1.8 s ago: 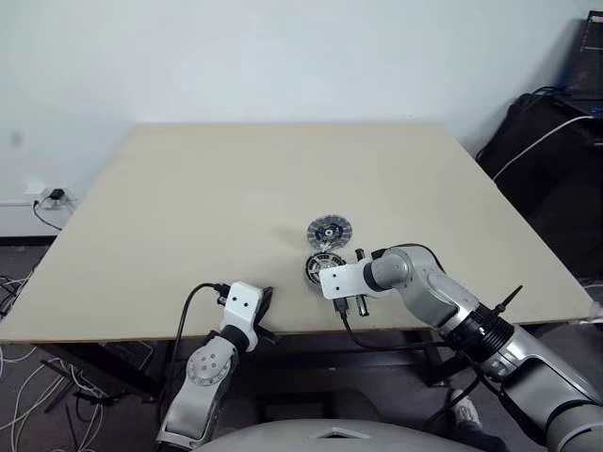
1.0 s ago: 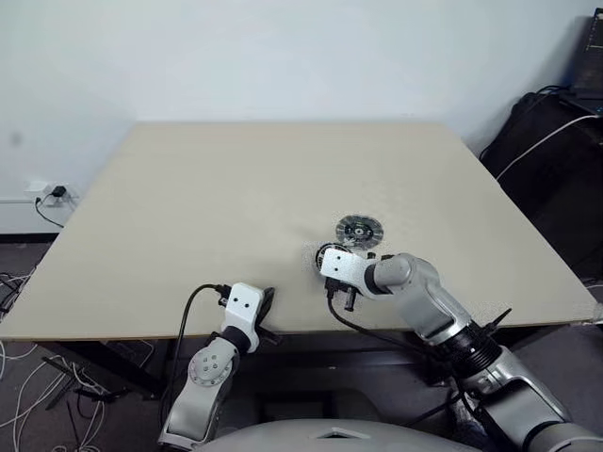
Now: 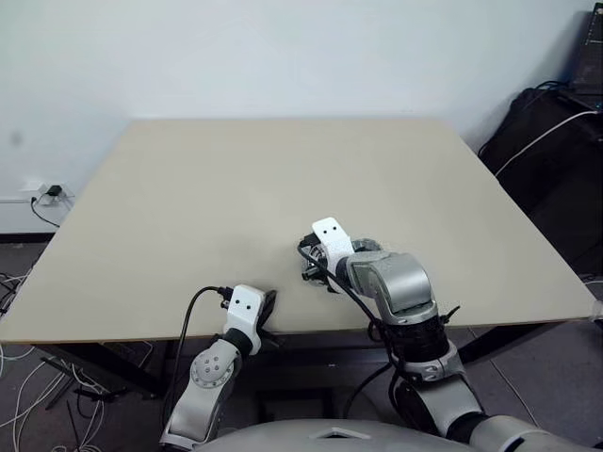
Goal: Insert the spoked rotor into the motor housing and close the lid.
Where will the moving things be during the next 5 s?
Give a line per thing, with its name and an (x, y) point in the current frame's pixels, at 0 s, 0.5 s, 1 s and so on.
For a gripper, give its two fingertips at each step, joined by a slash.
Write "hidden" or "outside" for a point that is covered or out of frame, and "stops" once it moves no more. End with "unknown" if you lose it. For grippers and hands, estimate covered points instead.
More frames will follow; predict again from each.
gray motor housing with hinged lid: (339, 262) (327, 255) (325, 256) (326, 257) (325, 257) (324, 256) (318, 257) (314, 260) stops
right gripper: (303, 268)/(338, 258) (289, 265)/(332, 256) (278, 246)/(329, 239) (318, 156)/(333, 164) (338, 207)/(348, 208) (352, 247)/(358, 243) (335, 245)/(341, 241) (315, 248)/(321, 244) (302, 244)/(308, 241) (305, 235)/(314, 228) (303, 279)/(318, 249)

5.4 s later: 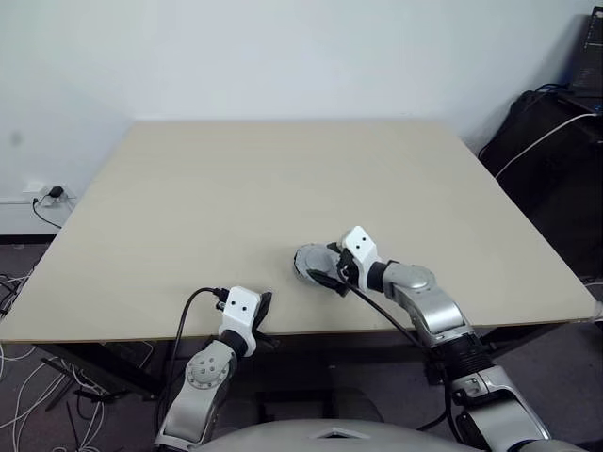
left gripper: (266, 293)/(271, 293) (265, 293)/(271, 293) (264, 293)/(270, 293) (264, 293)/(270, 294) (265, 295)/(270, 296) (265, 294)/(271, 295) (266, 294)/(271, 295) (266, 293)/(271, 293) (260, 278)/(265, 278) (270, 247)/(274, 249) (288, 242)/(290, 245)
right gripper: (307, 271)/(328, 246) (306, 271)/(326, 248) (304, 270)/(324, 250) (303, 265)/(323, 248) (299, 258)/(322, 245) stops

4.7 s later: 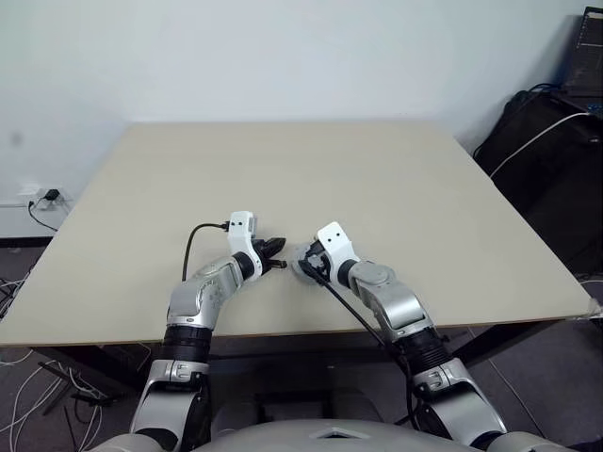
left gripper: (283, 238)/(285, 241) (291, 244)/(293, 247) (299, 249)/(301, 254) (304, 252)/(306, 256) (305, 252)/(307, 257) (307, 253)/(308, 257) (303, 253)/(304, 257) (299, 252)/(300, 257) (297, 252)/(298, 256) (272, 249)/(274, 253) (241, 250)/(244, 253)
right gripper: (299, 262)/(318, 243) (299, 263)/(319, 243) (299, 264)/(321, 244) (308, 271)/(334, 252) (328, 282)/(357, 269) (322, 258)/(327, 267) (316, 256)/(322, 269) (315, 262)/(320, 275) (314, 270)/(319, 282) stops

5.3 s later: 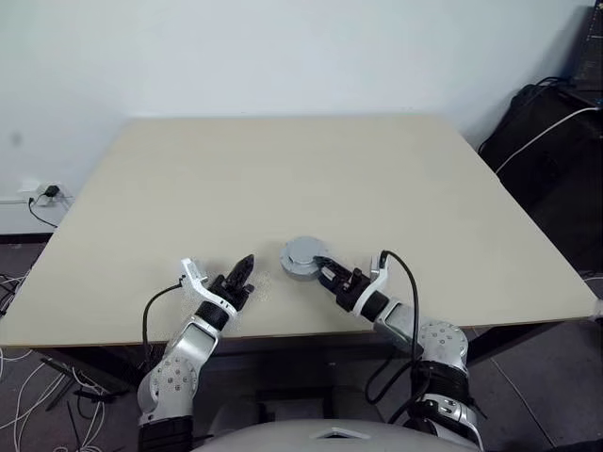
gray motor housing with hinged lid: (304, 258) (298, 245) (291, 253) (284, 272) (279, 277) (275, 268) (267, 246) (259, 225) (256, 227) (253, 236) (249, 243)
left gripper: (252, 254)/(253, 260) (267, 263)/(266, 277) (272, 261)/(274, 282) (272, 259)/(273, 287) (277, 262)/(276, 286) (275, 256)/(273, 275) (267, 235)/(266, 253) (260, 215)/(260, 231) (258, 215)/(258, 232) (256, 223)/(256, 241) (255, 255)/(237, 261)
right gripper: (314, 258)/(317, 274) (308, 245)/(310, 262) (301, 252)/(305, 269) (294, 271)/(299, 286) (290, 275)/(295, 291) (292, 274)/(302, 285) (299, 272)/(319, 271) (306, 271)/(336, 257) (307, 270)/(340, 252) (305, 275)/(337, 257) (310, 271)/(343, 258)

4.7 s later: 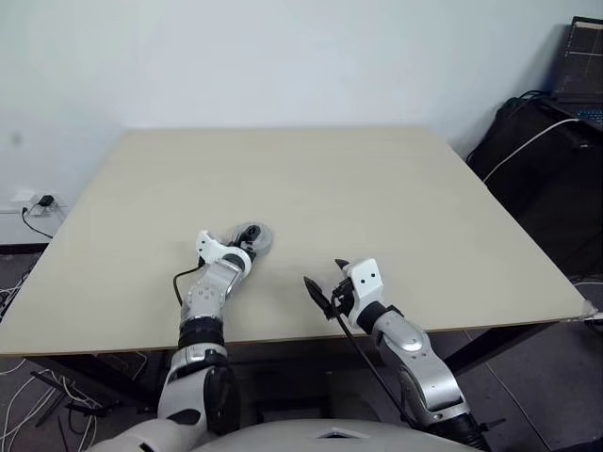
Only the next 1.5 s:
left gripper: (255, 226)/(255, 244) (241, 268)/(230, 268) (187, 278)/(228, 274) (187, 268)/(230, 265)
right gripper: (303, 277)/(335, 259) (322, 267)/(356, 259) (360, 261)/(398, 262) (358, 264)/(398, 263)

